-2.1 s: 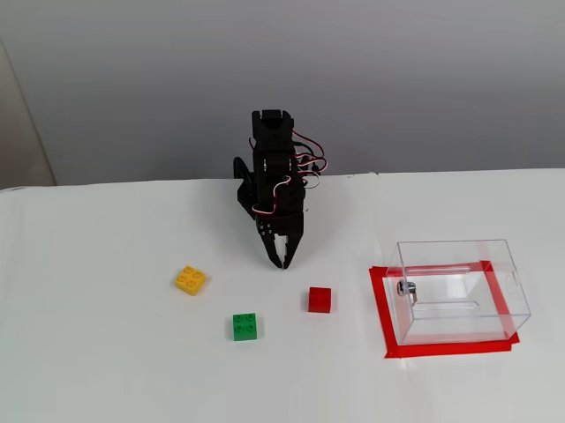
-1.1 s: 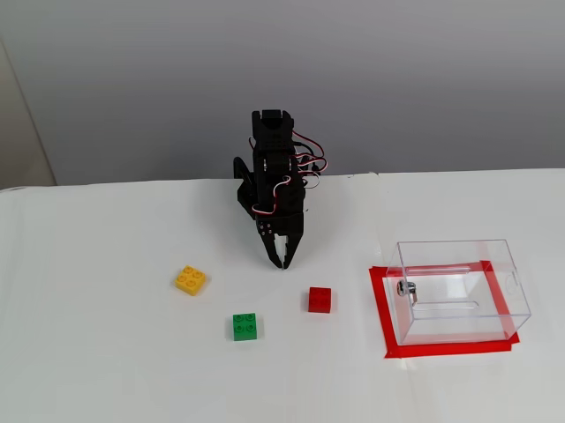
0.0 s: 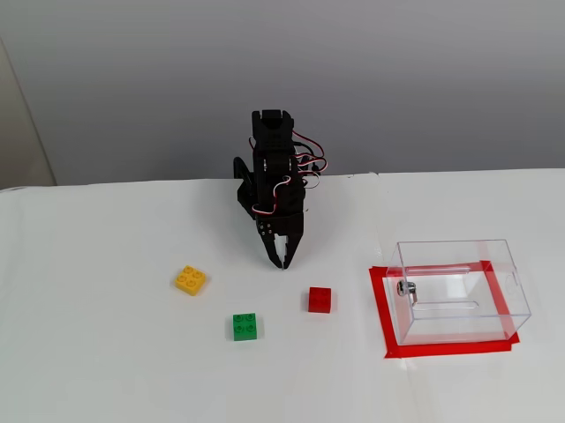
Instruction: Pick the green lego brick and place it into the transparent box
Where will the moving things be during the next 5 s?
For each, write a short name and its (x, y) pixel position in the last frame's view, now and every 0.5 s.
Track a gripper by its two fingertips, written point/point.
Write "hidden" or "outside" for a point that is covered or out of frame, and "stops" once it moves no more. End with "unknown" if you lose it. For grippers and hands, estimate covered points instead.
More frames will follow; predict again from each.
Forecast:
black robot gripper: (280, 267)/(285, 268) (280, 267)/(285, 268) (280, 267)/(285, 268) (275, 258)/(280, 259) (266, 263)/(271, 264) (260, 292)/(267, 292) (237, 304)/(270, 304) (219, 316)/(271, 315) (216, 329)/(268, 327) (225, 334)/(266, 332) (237, 333)/(265, 330)

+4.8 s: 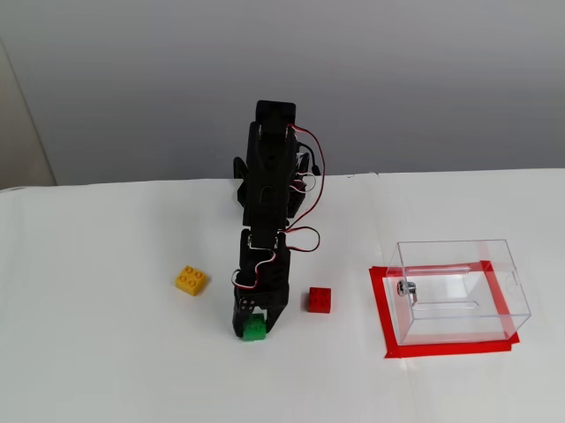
green lego brick: (254, 327) (250, 321) (255, 310) (274, 288) (301, 271) (346, 259) (391, 251) (422, 252) (445, 258) (445, 280) (435, 305)
black robot gripper: (239, 336)/(267, 332) (233, 330)/(263, 328) (237, 318)/(269, 317) (256, 298)/(288, 296) (284, 283)/(316, 278) (333, 274)/(360, 263) (381, 267)/(402, 251) (415, 269)/(432, 250) (439, 275)/(454, 256) (446, 282)/(461, 259) (443, 280)/(457, 259)

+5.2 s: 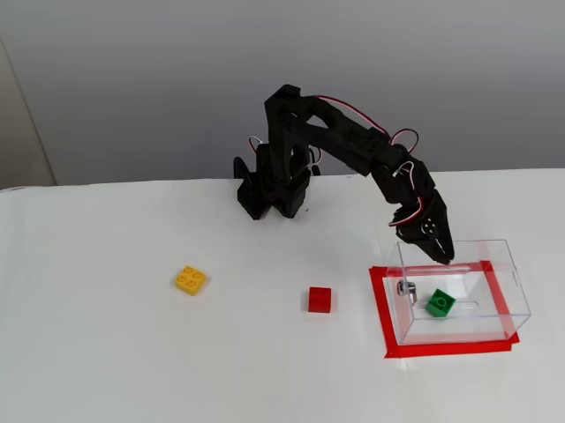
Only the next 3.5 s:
black robot gripper: (447, 263)/(452, 258) (398, 247)/(403, 244) (334, 244)/(340, 244) (289, 253)/(295, 253) (284, 258)/(290, 259) (284, 268)/(290, 269) (281, 276)/(287, 277) (280, 267)/(285, 268)

